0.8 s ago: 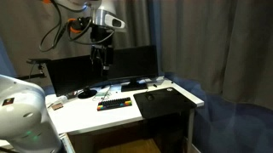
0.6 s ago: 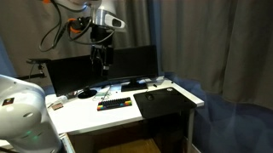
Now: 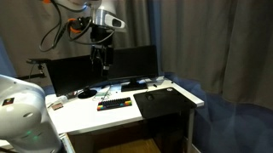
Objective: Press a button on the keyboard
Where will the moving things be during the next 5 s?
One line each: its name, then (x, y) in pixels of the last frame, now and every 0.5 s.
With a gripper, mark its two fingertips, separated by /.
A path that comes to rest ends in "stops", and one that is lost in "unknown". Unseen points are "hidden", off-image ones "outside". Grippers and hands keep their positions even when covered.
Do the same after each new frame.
gripper: (105, 75)/(96, 71) (98, 81)/(89, 77) (102, 86)/(92, 84) (106, 92)/(96, 89) (107, 91)/(96, 89) (105, 93)/(96, 91) (98, 99)/(94, 98) (98, 100)/(98, 100) (101, 101)/(101, 101) (102, 102)/(101, 102) (101, 104)/(101, 104)

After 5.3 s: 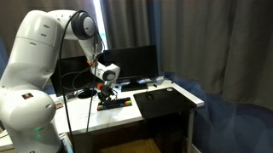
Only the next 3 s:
gripper: (101, 105)/(101, 105) (103, 104)/(103, 104) (104, 105)/(103, 105) (104, 105)/(104, 105) (104, 105)/(104, 105) (104, 105)/(104, 104) (99, 97)/(99, 96)

